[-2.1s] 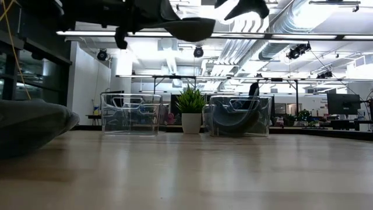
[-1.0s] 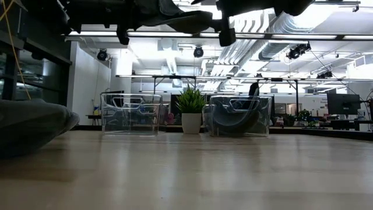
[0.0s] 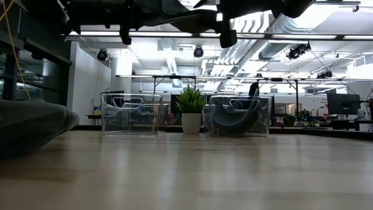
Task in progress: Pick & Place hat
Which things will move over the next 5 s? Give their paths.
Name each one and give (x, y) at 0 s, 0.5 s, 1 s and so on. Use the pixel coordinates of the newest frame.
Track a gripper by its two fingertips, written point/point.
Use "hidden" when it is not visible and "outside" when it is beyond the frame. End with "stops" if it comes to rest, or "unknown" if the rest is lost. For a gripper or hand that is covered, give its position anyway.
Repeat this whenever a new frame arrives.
dark gray baseball cap: (177, 14) (177, 13) (176, 13) (163, 19) (160, 36) (175, 35) (177, 25) (174, 22) (171, 25) (168, 27) (165, 28)
robot's left gripper: (159, 14)/(159, 14) (160, 14)/(160, 14) (161, 14)/(162, 11) (153, 5)/outside (141, 13)/outside (142, 20)/(145, 5) (142, 24)/(146, 10) (145, 26)/(149, 14) (144, 33)/(149, 24) (145, 33)/(145, 33) (145, 32)/(146, 31)
robot's right gripper: (194, 7)/(197, 23) (193, 13)/(193, 14) (192, 14)/(192, 14) (191, 22)/(191, 22) (187, 23)/(188, 24) (191, 15)/(191, 15) (194, 5)/(194, 6) (191, 4)/(191, 4) (185, 7)/(186, 7) stops

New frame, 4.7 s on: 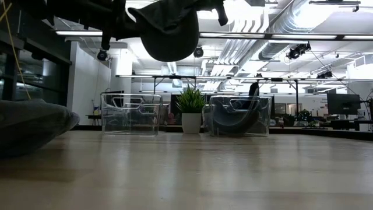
dark gray baseball cap: (167, 28) (163, 28) (159, 28) (157, 28) (154, 33) (146, 46) (139, 66) (140, 82) (145, 94) (143, 99) (139, 105)
robot's left gripper: (145, 33)/(145, 33) (146, 33)/(149, 28) (143, 38)/(146, 34) (145, 36)/(145, 36) (144, 39)/(144, 39) (132, 52)/(132, 52) (126, 67)/(126, 67) (127, 81)/(127, 81) (130, 91)/(130, 91) (127, 94)/(127, 94) (124, 96)/(126, 95)
robot's right gripper: (185, 7)/(185, 7) (180, 5)/(180, 5) (176, 5)/(176, 5) (175, 5)/(176, 6) (177, 1)/(182, 12) outside/(212, 11) outside/(218, 11) (213, 0)/(218, 12) stops

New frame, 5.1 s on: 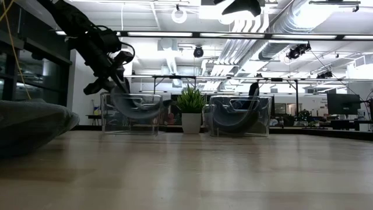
dark gray baseball cap: (138, 106) (135, 115) stops
robot's left gripper: (123, 97)/(127, 94) (119, 101)/(128, 94) (119, 98)/(127, 91) (112, 79)/(121, 74) (89, 70)/(96, 63) (91, 53)/(96, 43) (79, 40)/(82, 29) (46, 66)/(48, 52) (26, 82)/(21, 62) (15, 102)/(8, 84) (13, 103)/outside
robot's right gripper: (214, 3)/(220, 14) (214, 3)/(221, 14) (214, 4)/(221, 15) (214, 3)/(221, 14) (216, 5)/(222, 16) (222, 2)/(227, 13) outside/(232, 9) (228, 2)/(233, 19) outside/(231, 18) outside/(232, 18) outside/(234, 17)

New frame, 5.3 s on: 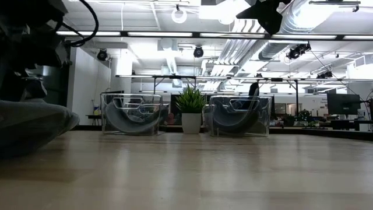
dark gray baseball cap: (30, 126) (30, 126) (31, 125) (32, 125) (32, 124) (32, 122) (53, 91) (74, 60) (93, 37) (109, 47) (124, 57)
robot's left gripper: (9, 112)/outside outside outside outside outside outside outside (49, 65)/(49, 65) (85, 50)/(85, 50) (109, 28)/(109, 28) (115, 51)/(115, 51)
robot's right gripper: outside/(235, 15) outside/(236, 14) outside/(237, 11) outside/(238, 9) outside/(239, 11) outside/(239, 11) outside/(242, 14) outside/(243, 13) outside/(242, 15) outside/(239, 17) outside/(236, 15)

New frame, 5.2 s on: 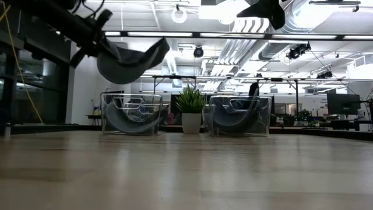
dark gray baseball cap: (131, 61) (139, 86) (140, 100) (137, 109) stops
robot's left gripper: (118, 59)/(118, 59) (130, 80)/(130, 80) (127, 92)/(127, 92) (126, 101)/(126, 101) (124, 102)/(125, 102) (123, 101)/(132, 96) (116, 89)/(127, 86) (110, 67)/(118, 63) (117, 53)/(118, 52) (116, 54)/(116, 54) (106, 50)/(106, 50)
robot's right gripper: outside/(235, 14) (228, 2)/(233, 18) (229, 14)/(233, 28) (231, 21)/(235, 34) (233, 23)/(237, 36) (234, 19)/(237, 34) outside/(254, 15) outside/(282, 12) (297, 1)/(298, 14) (308, 10)/(307, 17) (310, 22)/(309, 23)

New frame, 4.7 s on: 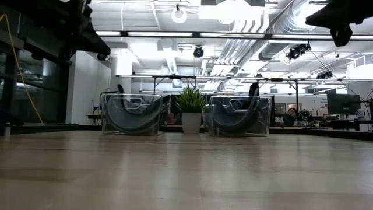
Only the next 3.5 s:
robot's left gripper: (111, 51)/(111, 51) (106, 56)/(106, 56) (108, 55)/(108, 55) (108, 50)/(108, 50) (107, 63)/(107, 63) (105, 73)/(105, 73) (101, 86)/(101, 86) (101, 86)/(101, 86)
robot's right gripper: (306, 16)/(305, 19) (307, 23)/(307, 23) (292, 24)/(292, 24) (288, 38)/(288, 38) (288, 50)/(288, 50) (289, 55)/(289, 55) stops

